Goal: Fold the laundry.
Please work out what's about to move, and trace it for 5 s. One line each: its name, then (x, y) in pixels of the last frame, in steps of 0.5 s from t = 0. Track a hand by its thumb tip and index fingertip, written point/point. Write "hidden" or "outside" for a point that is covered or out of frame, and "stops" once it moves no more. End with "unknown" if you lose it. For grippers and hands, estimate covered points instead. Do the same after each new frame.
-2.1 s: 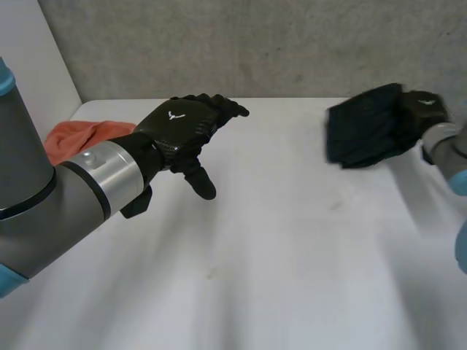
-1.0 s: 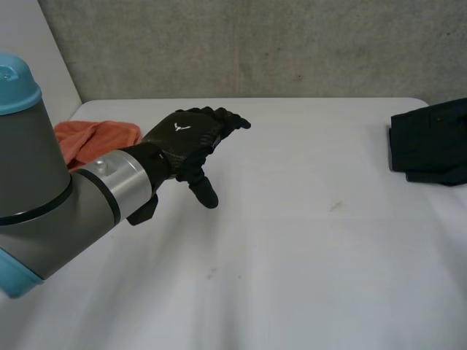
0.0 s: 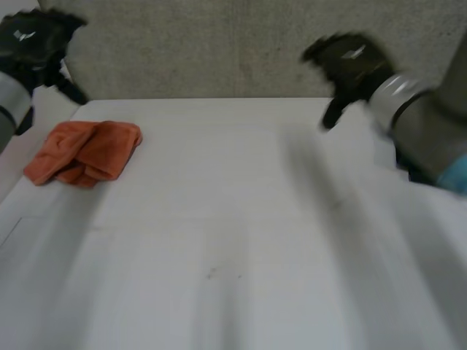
orange towel: (85, 152) (90, 155) (172, 198) (236, 228) (228, 199) (221, 171) (218, 156) (230, 198) (266, 226) (266, 231) (193, 47)
left robot hand: (84, 101)/(84, 23) (63, 172)/(79, 133) (141, 196)/(169, 140) (197, 204)/(231, 137) (158, 145)/(178, 95) (119, 85)/(125, 54) (98, 54)/(95, 37) (152, 133)/(156, 122) (161, 136)/(165, 122) (165, 147)/(172, 133) outside
right robot hand: (328, 125)/(304, 57) (287, 248)/(249, 181) (325, 223)/(298, 154) (357, 197)/(338, 130) (364, 164)/(346, 111) (371, 132)/(354, 92) (373, 125)/(355, 96) (361, 219)/(330, 190) (324, 174)/(293, 115) (284, 197)/(264, 170) outside

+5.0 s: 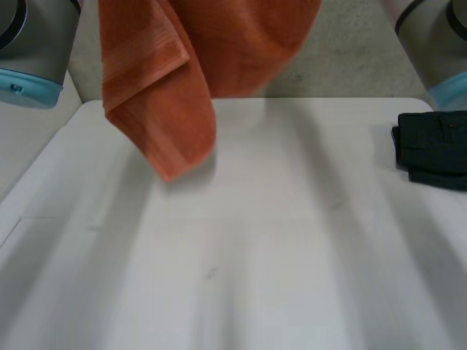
orange towel: (193, 47) (239, 187) (226, 197) (225, 197) (230, 191) (236, 161) (237, 118) (238, 127) (239, 149) (239, 171) (237, 197)
left robot hand: outside (163, 211)/(180, 177) (140, 245)/(158, 187) (140, 264)/(151, 213) (137, 236)/(140, 205) (102, 140)/(104, 118) (112, 80)/(116, 58) (120, 102)/(126, 80) (124, 140)/(130, 118) (128, 178)/(135, 157) (116, 229)/(131, 197)
right robot hand: outside (330, 217)/(306, 182) (335, 223)/(320, 190) (333, 222)/(321, 191) (336, 211)/(324, 181) (367, 137)/(350, 107) (363, 48)/(354, 24) (357, 65)/(347, 40) (353, 107)/(339, 80) (349, 149)/(331, 119) (376, 220)/(346, 165)

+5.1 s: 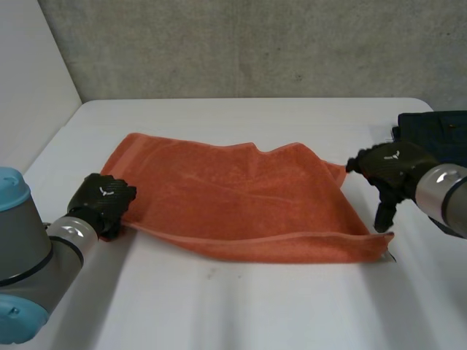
orange towel: (237, 201) (236, 202) (235, 193) (237, 189) (240, 164) (247, 209) (226, 57) (239, 155) (245, 167) (250, 180) (255, 192)
left robot hand: (115, 233)/(131, 199) (117, 236)/(134, 199) (112, 242)/(124, 201) (110, 233)/(114, 205) (60, 183)/(71, 150) (93, 197)/(107, 171) (76, 23)/(77, 1) (103, 136)/(110, 109) (113, 145)/(120, 121) (122, 153)/(130, 133) (132, 162)/(139, 144)
right robot hand: (381, 227)/(350, 167) (369, 252)/(350, 217) (386, 219)/(374, 191) (394, 207)/(385, 183) (440, 162)/(419, 132) (414, 175)/(390, 149) outside (384, 128)/(370, 100) (379, 141)/(368, 115) (375, 154)/(365, 131) (370, 167)/(363, 146)

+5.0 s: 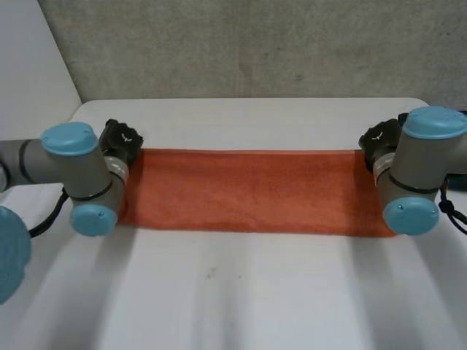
orange towel: (255, 192) (251, 194) (246, 197) (241, 199) (241, 199) (282, 202) (296, 202) (267, 205) (250, 208) stops
left robot hand: (132, 162)/(139, 144) (133, 179)/(143, 148) (133, 197)/(148, 152) (134, 214)/(152, 156) (134, 215)/(152, 156) (132, 213)/(150, 154) (126, 206)/(143, 146) (121, 201)/(137, 139) (154, 206)/(180, 144) (211, 240)/(244, 188) (217, 225)/(243, 173)
right robot hand: (370, 167)/(363, 146) (378, 189)/(369, 164) (386, 211)/(375, 181) (393, 233)/(381, 199) (392, 237)/(380, 201) outside (298, 149)/(274, 114) (275, 186)/(249, 140) (320, 252)/(295, 196) (317, 243)/(296, 191) (317, 246)/(297, 196)

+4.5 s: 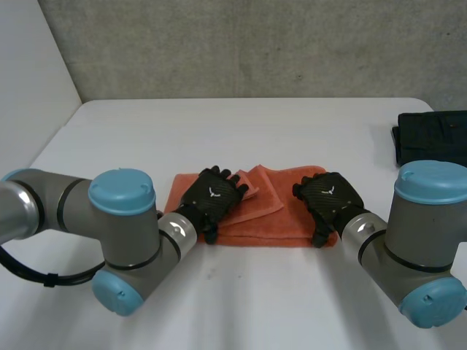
orange towel: (250, 208) (250, 208) (259, 210) (280, 216) (268, 214) (253, 218) (250, 226) (247, 226) (245, 225) (248, 218) (252, 210)
left robot hand: (211, 240)/(244, 188) (217, 225)/(243, 173) (211, 212)/(232, 158) (186, 203)/(204, 143) (167, 190)/(183, 124) (195, 216)/(209, 152) (218, 246)/(231, 186) (218, 196)/(244, 128) (226, 187)/(245, 118) (222, 189)/(243, 121) (215, 190)/(242, 122)
right robot hand: (317, 243)/(296, 191) (317, 246)/(297, 196) (329, 239)/(309, 194) (357, 217)/(338, 181) (272, 228)/(249, 201) (259, 236)/(234, 192) (287, 239)/(265, 184) (287, 261)/(258, 198) (279, 266)/(249, 212) (276, 255)/(249, 210) (275, 242)/(252, 203)

